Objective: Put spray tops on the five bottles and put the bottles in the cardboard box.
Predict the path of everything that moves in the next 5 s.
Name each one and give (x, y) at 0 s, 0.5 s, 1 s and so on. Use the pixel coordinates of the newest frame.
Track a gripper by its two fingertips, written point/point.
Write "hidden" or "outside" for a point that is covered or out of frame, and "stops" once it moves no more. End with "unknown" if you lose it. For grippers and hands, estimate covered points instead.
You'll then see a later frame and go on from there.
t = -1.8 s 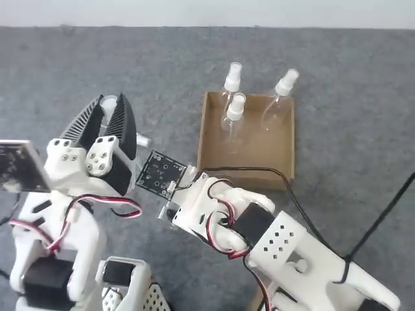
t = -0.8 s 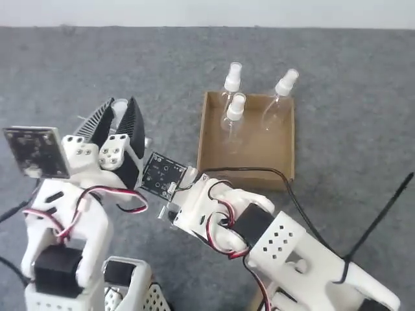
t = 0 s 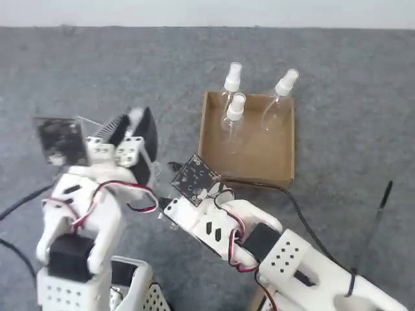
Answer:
white spray top: (137, 124) (148, 151) (155, 155) (156, 155) (157, 154) (170, 133) (190, 99) (200, 73) (189, 91) (206, 118) (268, 97)
clear plastic bottle: (174, 191) (176, 190) (177, 190) (177, 190) (177, 190) (187, 172) (201, 141) (209, 118) (202, 131) (211, 152) (263, 130)
left gripper: (128, 114)/(147, 107) (132, 113)/(158, 114) (102, 107)/(129, 105) (127, 121)/(152, 123) (147, 127)/(172, 133) (157, 133)/(182, 140) (163, 140)/(188, 148) (171, 148)/(197, 157) (180, 154)/(207, 167) (182, 154)/(208, 169) (179, 150)/(208, 163)
right gripper: (148, 192)/(168, 163) (154, 187)/(176, 161) (156, 186)/(179, 161) (156, 186)/(179, 161) (156, 186)/(179, 161) (166, 167)/(191, 144) (182, 134)/(211, 116) (190, 110)/(221, 94) (179, 126)/(209, 108) (189, 142)/(218, 126) (252, 126)/(279, 119)

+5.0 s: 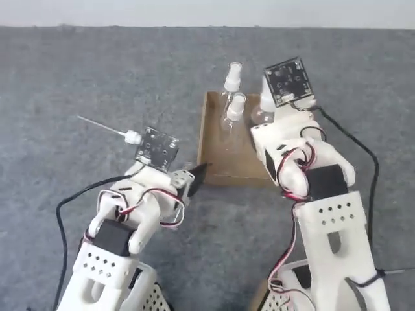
white spray top: (268, 97) (277, 95) (272, 97) (270, 98) (270, 99) hidden hidden hidden hidden hidden (283, 109)
clear plastic bottle: (263, 130) (270, 126) (267, 126) (266, 127) (267, 128) (270, 129) (270, 129) (270, 129) (272, 131) hidden (277, 134)
left gripper: (179, 150)/(208, 163) (137, 140)/(154, 140) (137, 140)/(154, 140) (137, 140)/(154, 140) (137, 140)/(154, 140) (137, 140)/(154, 140) (137, 140)/(154, 140) (137, 140)/(154, 140) (137, 140)/(154, 140) (129, 138)/(145, 138) (87, 129)/(103, 127)
right gripper: (252, 126)/(279, 119) (258, 117)/(285, 115) (255, 122)/(280, 118) (253, 124)/(279, 119) (253, 124)/(282, 119) (255, 124)/(289, 119) (255, 124)/(289, 119) (255, 125)/(290, 119) (258, 127)/(292, 121) (252, 130)/(285, 122) (204, 168)/(231, 154)

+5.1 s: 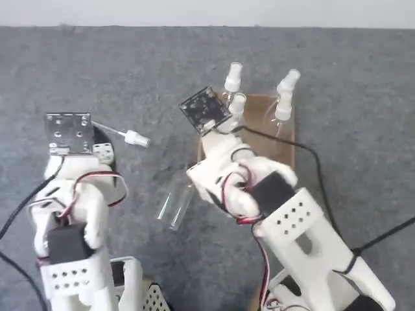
clear plastic bottle: (178, 197) (178, 197) hidden hidden (168, 192) (182, 166) (259, 146) hidden hidden hidden hidden
left gripper: (79, 127)/(94, 125) (50, 121)/(65, 117) (51, 121)/(65, 117) (51, 121)/(66, 117) (51, 121)/(66, 117) (112, 134)/(128, 134) (128, 147)/(145, 148) (130, 149)/(146, 150) (132, 151)/(147, 153) stops
right gripper: (195, 176)/(220, 160) (164, 196)/(189, 184) (163, 199)/(187, 188) (161, 201)/(185, 192) (159, 201)/(182, 190) (182, 185)/(204, 171) (255, 174)/(280, 161) (287, 182)/(312, 172) (319, 191)/(344, 184) (345, 199)/(369, 195) (348, 200)/(372, 196)

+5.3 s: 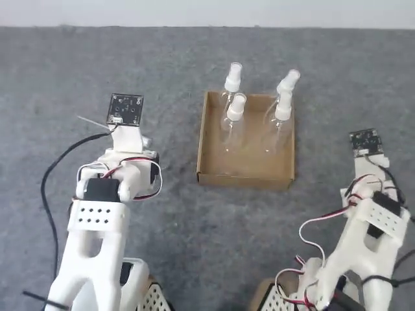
left gripper: (133, 152)/(148, 154) (133, 152)/(148, 154) (132, 151)/(148, 153) (128, 147)/(143, 148) (126, 143)/(140, 143) (128, 148)/(142, 148) (131, 158)/(145, 159) (135, 177)/(148, 178) (137, 192)/(150, 192) stops
right gripper: (351, 195)/(377, 192) (344, 183)/(375, 178) (344, 179)/(374, 175) (335, 189)/(364, 185) (312, 205)/(336, 200) (310, 209)/(331, 205) (309, 212)/(329, 207) stops

